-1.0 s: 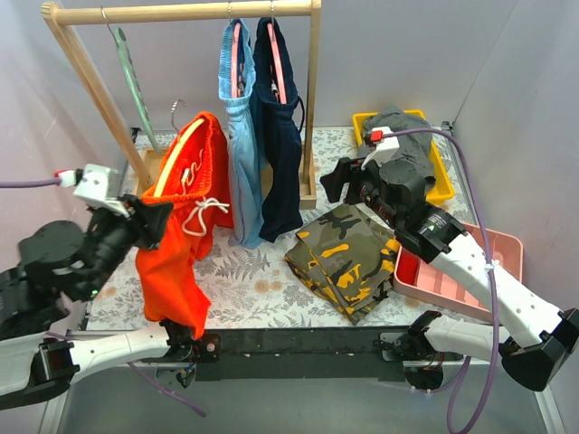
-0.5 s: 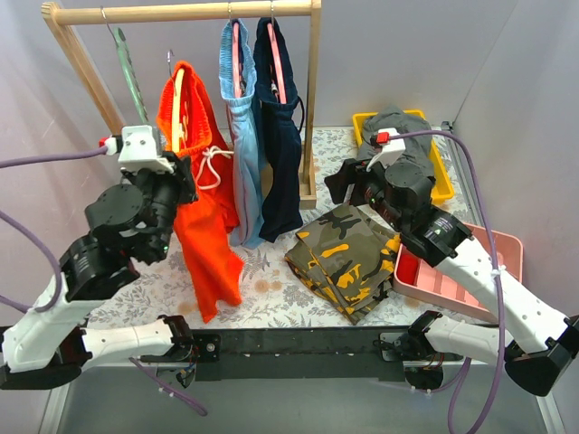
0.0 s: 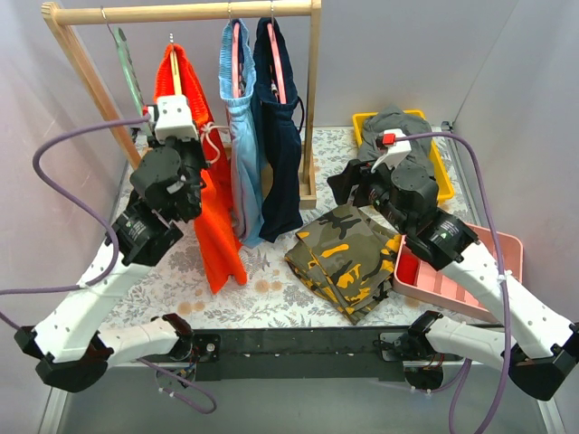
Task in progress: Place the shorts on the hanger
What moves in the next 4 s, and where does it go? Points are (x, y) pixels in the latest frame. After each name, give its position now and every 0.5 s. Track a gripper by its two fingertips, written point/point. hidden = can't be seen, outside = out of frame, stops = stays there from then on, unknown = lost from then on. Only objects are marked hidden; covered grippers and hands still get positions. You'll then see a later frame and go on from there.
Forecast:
orange shorts: (200, 165) (192, 167) (192, 156) (192, 144) (192, 138) stops
pale yellow hanger: (176, 85) (169, 89) (168, 78) (167, 66) (163, 61) (168, 57) stops
robot's left gripper: (181, 129)/(190, 128) (171, 123)/(178, 122) (174, 116)/(182, 116) (172, 92)/(180, 92) (166, 95)/(173, 94) (163, 103)/(200, 100) (228, 136)/(261, 147) (288, 257)/(317, 272) unknown
robot's right gripper: (329, 177)/(354, 173) (331, 177)/(356, 172) (331, 178)/(355, 172) (329, 179)/(353, 173) (328, 178)/(352, 172) (325, 180)/(351, 174) (331, 197)/(359, 192) (353, 227)/(382, 227) unknown

